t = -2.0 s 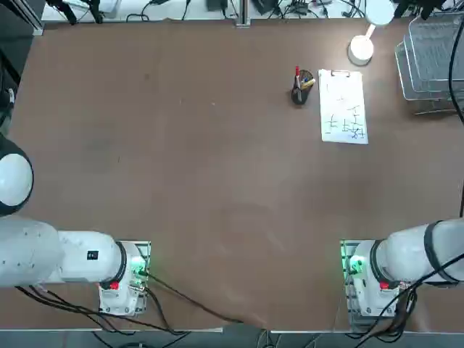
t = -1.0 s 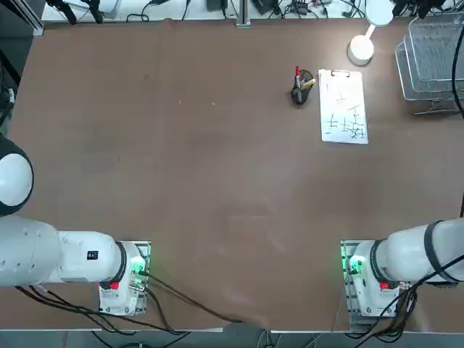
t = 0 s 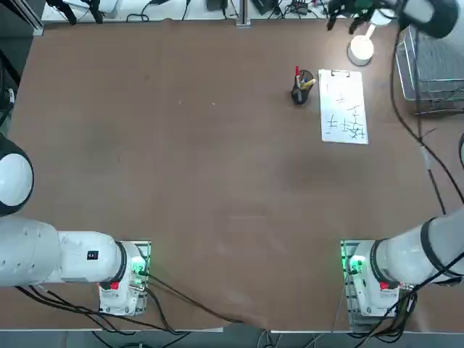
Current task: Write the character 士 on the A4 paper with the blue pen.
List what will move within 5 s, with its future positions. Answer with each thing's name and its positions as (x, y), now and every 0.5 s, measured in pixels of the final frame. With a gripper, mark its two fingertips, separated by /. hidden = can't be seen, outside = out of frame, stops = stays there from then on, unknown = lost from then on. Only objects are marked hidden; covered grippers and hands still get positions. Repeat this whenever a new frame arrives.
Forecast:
right gripper: (329, 30)/(351, 33) (320, 43)/(339, 46) (311, 56)/(327, 59) (305, 67)/(319, 70) (302, 73)/(315, 76) (299, 78)/(313, 81) (298, 81)/(312, 84) (299, 83)/(312, 86) stops

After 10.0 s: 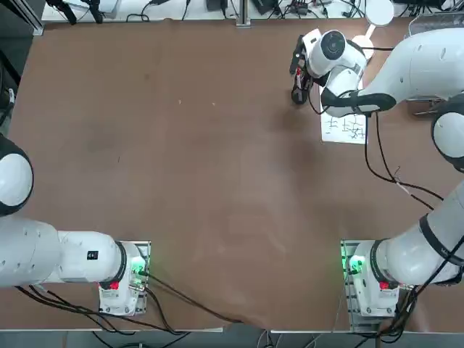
right gripper: (302, 80)/(304, 89) (302, 80)/(304, 90) (302, 80)/(304, 90) (302, 81)/(304, 89) (302, 82)/(304, 87) (302, 82)/(304, 87) (302, 83)/(304, 86) (302, 83)/(304, 86) (303, 82)/(305, 84) (304, 79)/(306, 82) (305, 75)/(308, 78)

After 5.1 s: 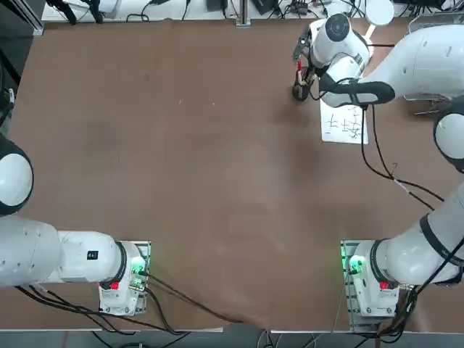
blue pen: (307, 77) (311, 68) (319, 57) (354, 54) (372, 62) (370, 68) (363, 72) (359, 80) (356, 90) (355, 96) (354, 100)
right gripper: (306, 74)/(308, 77) (310, 66)/(312, 69) (318, 54)/(320, 57) (353, 50)/(356, 52) (372, 57)/(375, 59) (369, 63)/(373, 64) (362, 67)/(366, 69) (358, 75)/(362, 77) (355, 85)/(359, 87) (354, 92)/(357, 94) (353, 96)/(357, 98)

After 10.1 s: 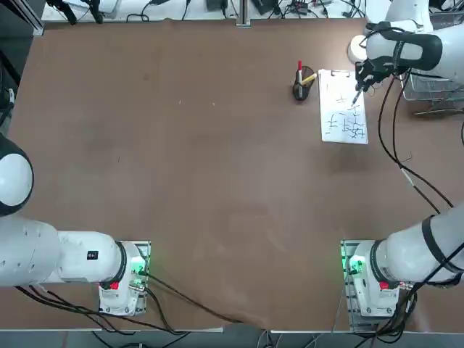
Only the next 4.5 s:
blue pen: (358, 95) (357, 96) (355, 98) (353, 98) (352, 99) (350, 99) (346, 98) (343, 97) (344, 95) (347, 94)
right gripper: (358, 90)/(362, 91) (357, 91)/(360, 93) (355, 92)/(359, 94) (353, 93)/(357, 94) (352, 93)/(356, 95) (351, 93)/(354, 95) (347, 92)/(351, 94) stops

